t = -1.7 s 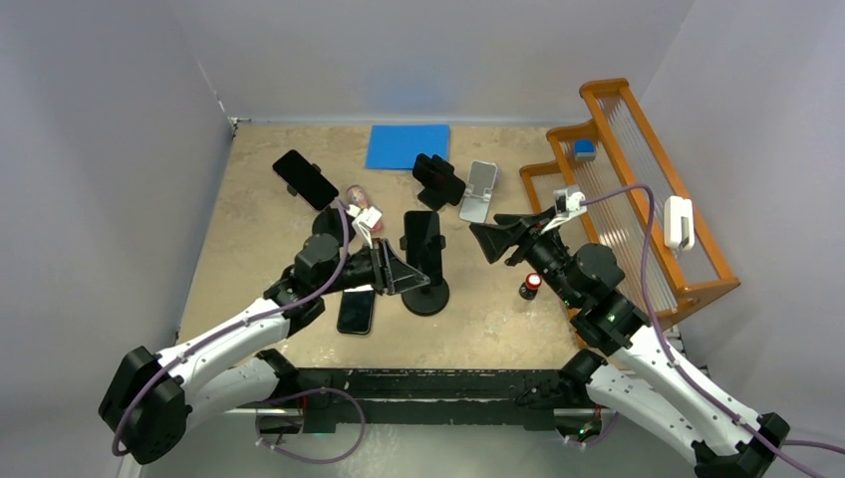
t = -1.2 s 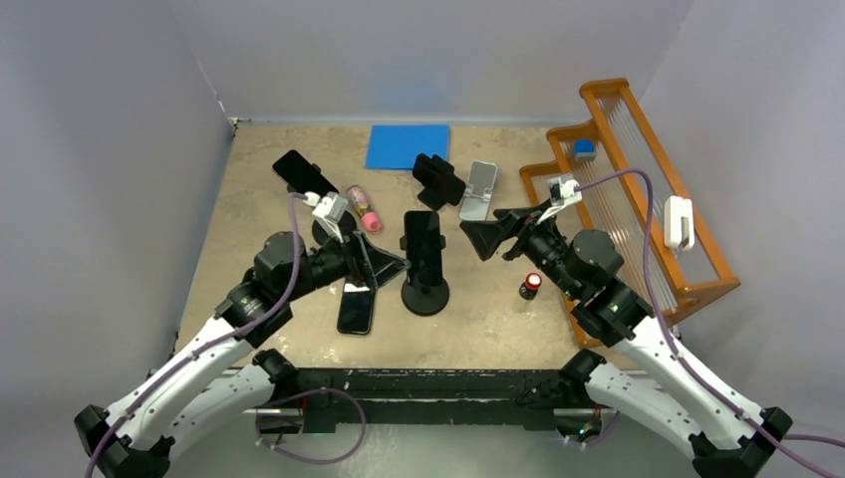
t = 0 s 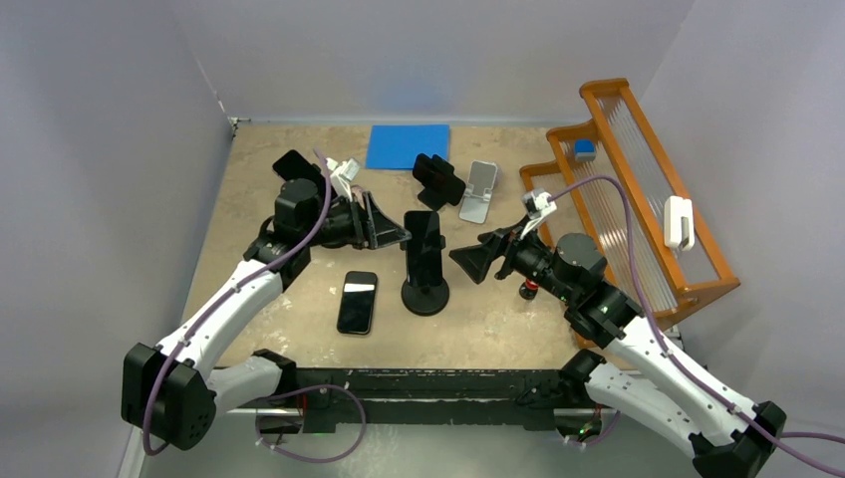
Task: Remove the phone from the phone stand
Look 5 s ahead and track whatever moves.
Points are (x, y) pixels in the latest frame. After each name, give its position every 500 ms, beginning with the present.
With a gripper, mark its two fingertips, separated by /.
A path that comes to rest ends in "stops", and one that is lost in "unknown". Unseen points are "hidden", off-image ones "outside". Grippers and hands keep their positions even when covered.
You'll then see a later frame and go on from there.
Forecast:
robot's right gripper: (451, 251)/(477, 236) (450, 254)/(475, 239) (450, 255)/(474, 240) (448, 255)/(472, 240) (447, 259)/(472, 245) (442, 263)/(465, 249) (420, 267)/(454, 259) (406, 270)/(444, 263) (403, 270)/(441, 263) (398, 268)/(437, 261) (397, 274)/(439, 267)

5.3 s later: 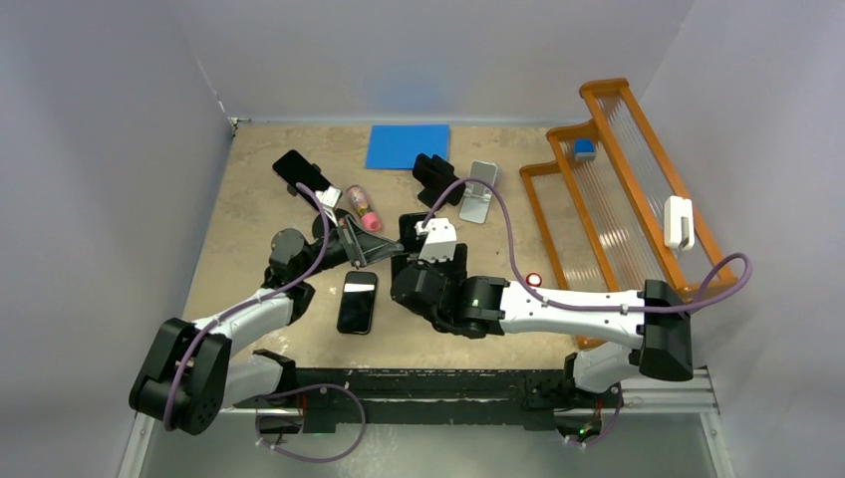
black smartphone: (419, 250) (419, 250) (421, 251) (424, 252) (428, 253) (430, 254) (433, 253) stops
robot's left gripper: (401, 247)/(402, 246) (401, 247)/(402, 247) (398, 251)/(402, 250) (400, 243)/(406, 243) (412, 249)/(416, 251) (417, 252)/(418, 253) stops
robot's right gripper: (399, 271)/(441, 265) (402, 270)/(436, 264) (404, 272)/(437, 264) (413, 278)/(445, 266) (416, 282)/(447, 268) (418, 282)/(448, 268) (413, 279)/(453, 263) (415, 275)/(452, 261) (418, 271)/(449, 259) stops

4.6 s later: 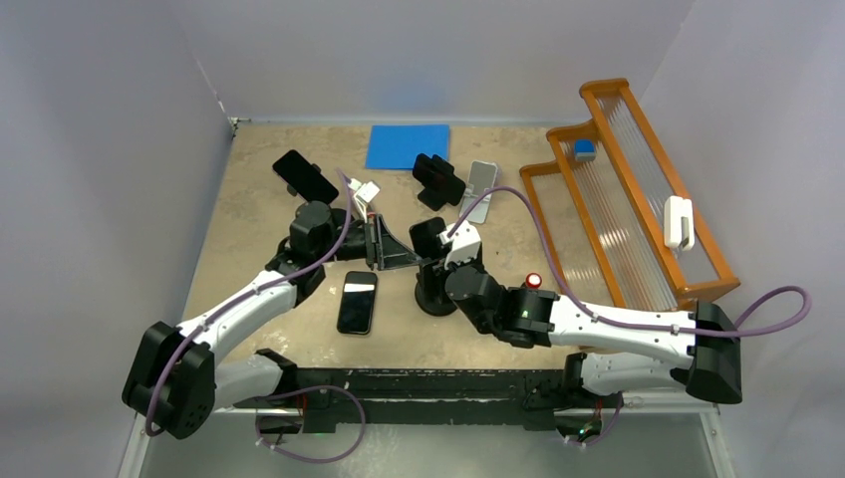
black smartphone: (434, 250) (436, 248) (436, 248) (435, 241) (437, 225) (430, 201) (425, 197) (422, 198) (412, 200) (389, 215) (370, 254)
robot's left gripper: (420, 258)/(422, 259) (420, 256)/(421, 257) (419, 255)/(420, 256) (418, 254)/(421, 255) (400, 228)/(409, 232) (369, 190)/(385, 200) (394, 183)/(407, 187) (411, 187)/(414, 188) (409, 193)/(410, 193) (386, 200)/(387, 200) (367, 252)/(369, 252)
robot's right gripper: (420, 272)/(450, 260) (423, 272)/(451, 260) (421, 274)/(447, 262) (419, 279)/(441, 264) (420, 255)/(443, 236) (405, 214)/(436, 201) (395, 212)/(427, 200) (393, 215)/(425, 203) (394, 223)/(434, 204) (436, 252)/(468, 228) (432, 280)/(456, 264)

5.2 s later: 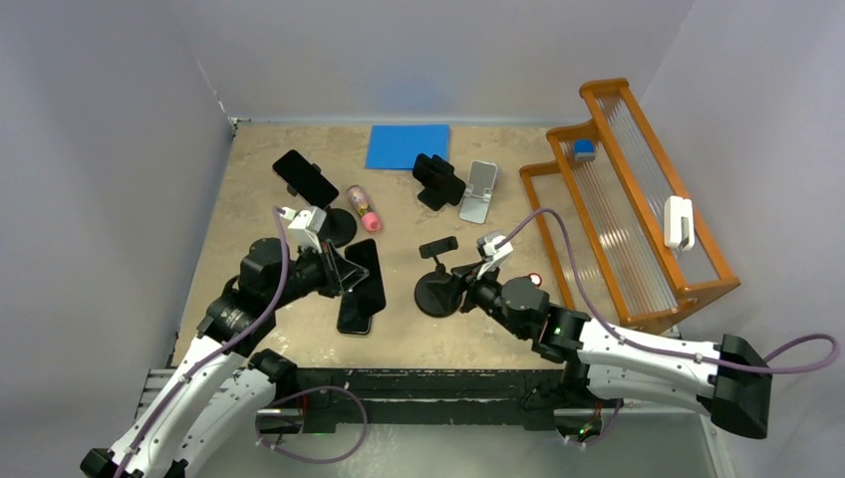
black smartphone: (366, 277) (364, 283) (363, 286) (363, 287) (363, 287) (363, 287) (363, 287) (366, 288) (376, 292) (388, 296) (391, 297)
black round-base phone stand: (438, 280) (438, 280) (448, 272) (474, 243) (501, 216) (514, 203) stops
robot's left gripper: (365, 269)/(367, 270) (365, 277)/(367, 277) (364, 278)/(366, 279) (365, 279)/(367, 280) (365, 279)/(367, 280) (365, 279)/(367, 280) (365, 279)/(367, 280) (367, 280)/(369, 281) (375, 283)/(377, 283) (388, 285)/(389, 286) (392, 284)/(392, 286)
robot's right gripper: (428, 282)/(450, 269) (427, 276)/(448, 268) (432, 261)/(441, 258) (476, 225)/(484, 225) (506, 193)/(513, 195) (521, 191)/(528, 192) (520, 182)/(531, 186) (506, 173)/(542, 186) (466, 208)/(502, 206) (424, 290)/(432, 263) (417, 306)/(415, 286)

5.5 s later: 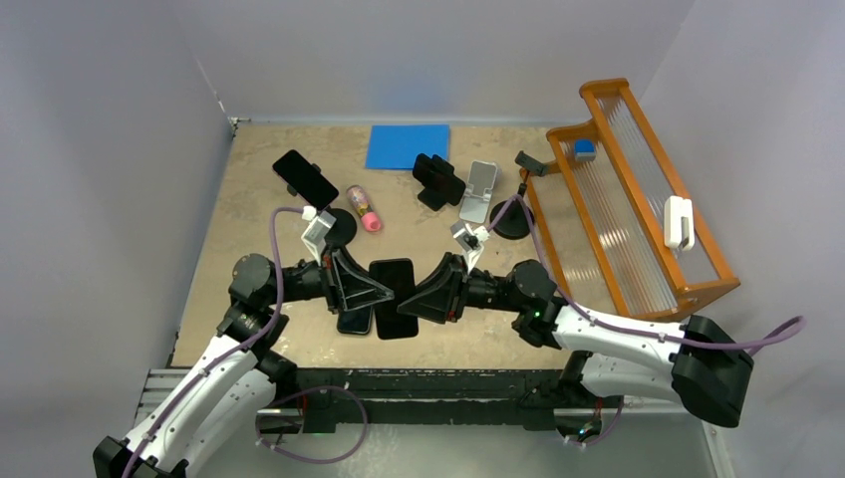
robot's left gripper: (394, 289)/(394, 290) (390, 280)/(392, 292) (337, 229)/(358, 244) (315, 230)/(340, 242) (317, 231)/(341, 243) (320, 232)/(344, 245) stops
robot's right gripper: (397, 307)/(397, 301) (401, 304)/(401, 303) (410, 299)/(411, 298) (405, 313)/(405, 313) (398, 310)/(399, 310) (394, 309)/(394, 309) (391, 302)/(397, 306) (390, 300)/(399, 306) (400, 300)/(409, 307) (410, 300)/(420, 306) (413, 279)/(426, 281)

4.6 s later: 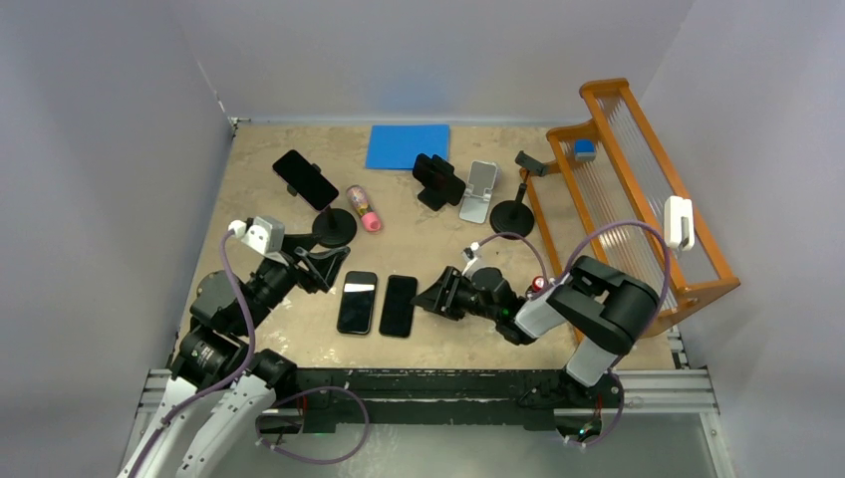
black smartphone: (305, 180) (305, 180) (305, 180) (305, 180) (305, 180) (305, 180) (305, 180) (306, 180) (302, 174) (304, 163) (326, 158)
robot's left gripper: (324, 232)/(348, 245) (323, 232)/(347, 244) (321, 230)/(351, 232) (293, 220)/(318, 203) (284, 217)/(296, 196) (290, 201)/(296, 185) (295, 193)/(299, 182) (297, 187)/(299, 183) (295, 187)/(297, 182) (283, 167)/(285, 163) (339, 168)/(342, 166)
robot's right gripper: (412, 299)/(424, 304) (413, 261)/(426, 262) (416, 241)/(435, 234) (431, 241)/(452, 231) (438, 246)/(457, 233) (443, 245)/(463, 231) (443, 247)/(463, 233) (444, 247)/(463, 233) (444, 248)/(463, 234) (444, 249)/(464, 235) (452, 245)/(472, 232)

